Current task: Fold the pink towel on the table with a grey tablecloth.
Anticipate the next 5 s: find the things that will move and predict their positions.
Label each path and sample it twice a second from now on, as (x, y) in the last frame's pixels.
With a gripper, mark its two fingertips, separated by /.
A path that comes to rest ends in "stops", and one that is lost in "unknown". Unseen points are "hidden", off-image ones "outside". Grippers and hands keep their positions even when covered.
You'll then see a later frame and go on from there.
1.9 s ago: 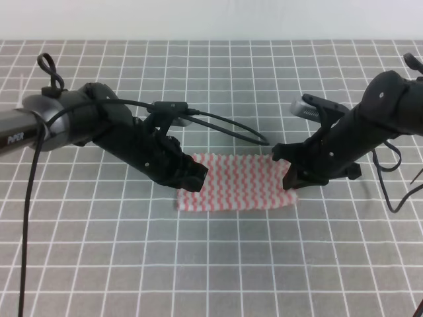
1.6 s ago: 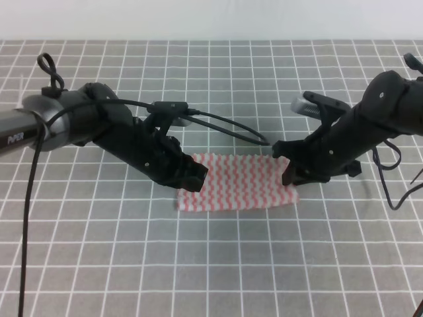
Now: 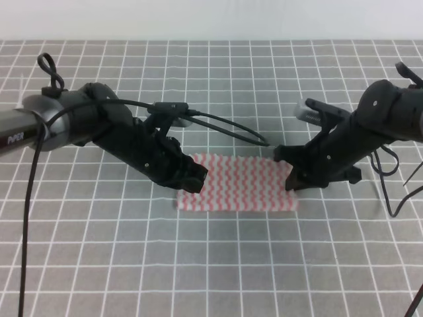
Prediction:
pink and white zigzag towel: (237, 184) (233, 183) (219, 182) (215, 182) (212, 182) (210, 182) (209, 183) stops
left gripper: (198, 192)/(201, 188) (198, 192)/(201, 188) (190, 162)/(194, 157) (183, 168)/(187, 163) (179, 170)/(183, 166) (178, 169)/(182, 164) (178, 168)/(182, 164) (178, 168)/(182, 164) (178, 168)/(182, 164) (179, 170)/(183, 166) (190, 208)/(195, 203)
right gripper: (286, 187)/(290, 190) (271, 172)/(274, 175) (235, 165)/(239, 168) (218, 169)/(222, 172) (205, 171)/(208, 174) (197, 172)/(201, 175) (189, 175)/(192, 178) (188, 173)/(191, 176) (187, 171)/(203, 176) (219, 172)/(223, 175) (226, 175)/(230, 178)

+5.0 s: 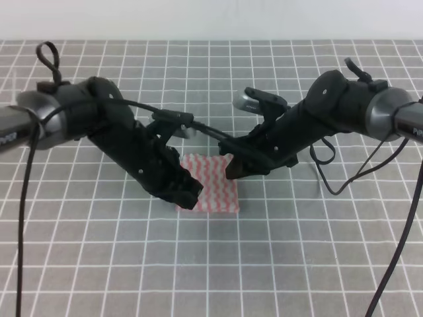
left gripper: (190, 208)/(195, 203) (188, 197)/(192, 193) (160, 166)/(163, 158) (132, 135)/(134, 123) (51, 219)/(58, 146) outside (11, 265)/(17, 270) (18, 275)/(28, 282) (18, 275)/(28, 282) (18, 275)/(28, 282) (12, 280)/(20, 287)
right gripper: (226, 175)/(230, 178) (229, 180)/(233, 183) (249, 159)/(252, 163) (268, 138)/(272, 142) (331, 147)/(342, 157) outside outside outside outside outside outside

